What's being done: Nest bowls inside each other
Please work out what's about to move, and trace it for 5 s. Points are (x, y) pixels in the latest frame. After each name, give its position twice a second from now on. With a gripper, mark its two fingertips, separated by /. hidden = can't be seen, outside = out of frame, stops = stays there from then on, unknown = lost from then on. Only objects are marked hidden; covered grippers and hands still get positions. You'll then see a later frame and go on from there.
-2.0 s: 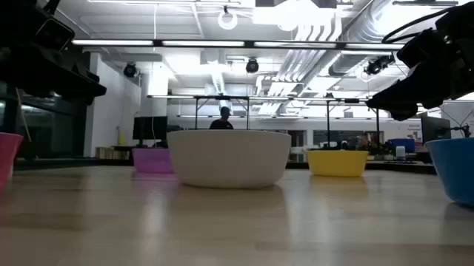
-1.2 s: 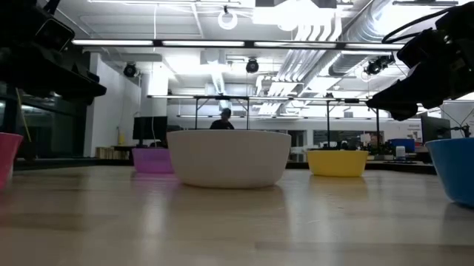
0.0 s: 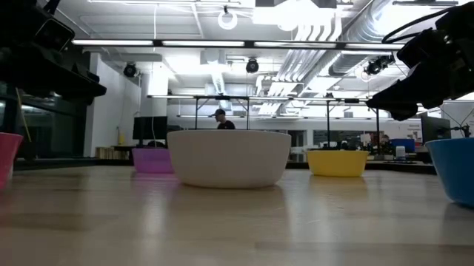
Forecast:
robot's right gripper: (373, 101)/(368, 105) (373, 101)/(368, 105) (373, 100)/(368, 106) (370, 97)/(366, 103) (366, 51)/(361, 59) (354, 47)/(350, 53) (343, 72)/(341, 76) (354, 111)/(352, 112) (364, 127)/(362, 126) (360, 135)/(355, 133) (362, 147)/(356, 144)

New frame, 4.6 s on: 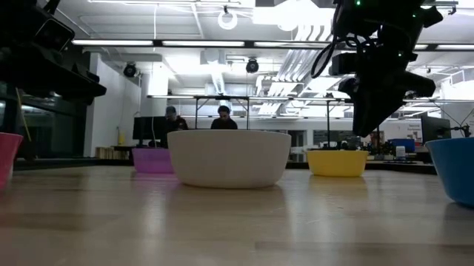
yellow bowl: (338, 163) (338, 163) (338, 163) (338, 163) (338, 163) (338, 160) (328, 137) (300, 119) (275, 107) (257, 108) (241, 116)
robot's right gripper: (360, 137)/(355, 135) (361, 148)/(355, 145) (357, 157)/(352, 155) (351, 159)/(345, 156) (349, 158)/(348, 157) (349, 157)/(349, 157) (338, 127)/(338, 127) (313, 108)/(313, 108) (288, 89)/(288, 89) (271, 90)/(271, 90) (256, 107)/(256, 107)

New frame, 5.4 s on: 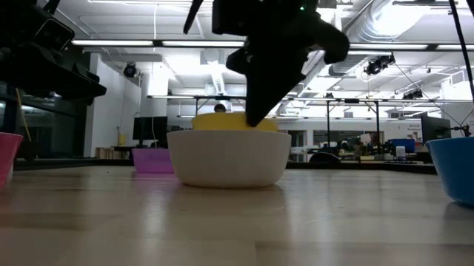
robot's right gripper: (249, 125)/(249, 125) (247, 140)/(247, 140) (248, 149)/(247, 148) (246, 148)/(240, 146) (243, 124)/(236, 123) (277, 105)/(270, 107) (316, 94)/(315, 99) (386, 88)/(387, 92) (433, 111)/(440, 112) (452, 139)/(461, 141) (467, 141)/outside

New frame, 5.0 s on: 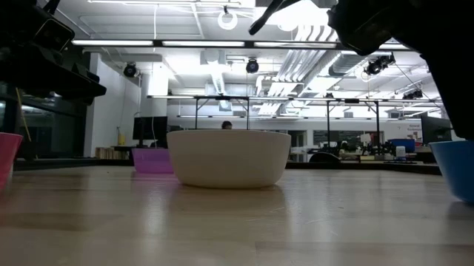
blue bowl: (470, 171) (473, 171) (473, 171) (470, 171) (461, 168) (456, 164) (446, 153) (424, 122) (360, 86) (304, 87) (275, 100)
robot's right gripper: (467, 141)/outside (465, 122)/(472, 123) outside outside outside outside (464, 154)/(464, 154) (411, 111)/(411, 111) (357, 71)/(357, 71) (312, 74)/(312, 74) (291, 90)/(291, 90)

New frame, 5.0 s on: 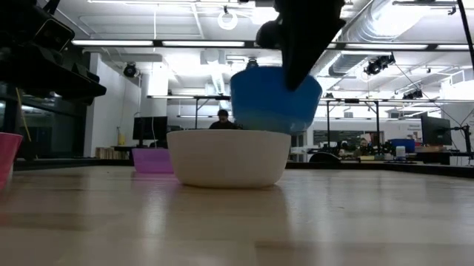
blue bowl: (275, 100) (247, 102) (237, 110) (234, 120) (231, 128) (230, 137) (230, 146) hidden hidden hidden hidden
robot's right gripper: (291, 90)/(291, 90) (266, 98)/(266, 98) (260, 105)/(260, 105) (252, 112)/(252, 112) (249, 126)/(249, 126) (250, 126)/(248, 126) (246, 124)/(241, 124) (256, 101)/(251, 101) (303, 74)/(300, 77) (368, 89)/(365, 92) (403, 112)/(398, 114)

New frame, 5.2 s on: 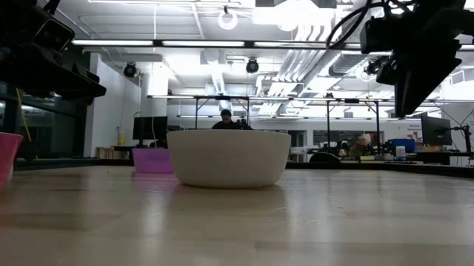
robot's left gripper: (101, 80)/(85, 74) (101, 80)/(85, 74) (101, 80)/(85, 74) (101, 80)/(85, 74) (101, 80)/(85, 74) (101, 80)/(85, 74) (101, 80)/(85, 74) (101, 80)/(85, 74) (101, 80)/(85, 74) (102, 79)/(87, 70) (107, 66)/(93, 55)
robot's right gripper: (405, 115)/(400, 117) (396, 111)/(392, 114) (439, 117)/(431, 120) (427, 112)/(420, 117) (392, 92)/(386, 99) (364, 67)/(359, 76) (359, 62)/(354, 71) stops

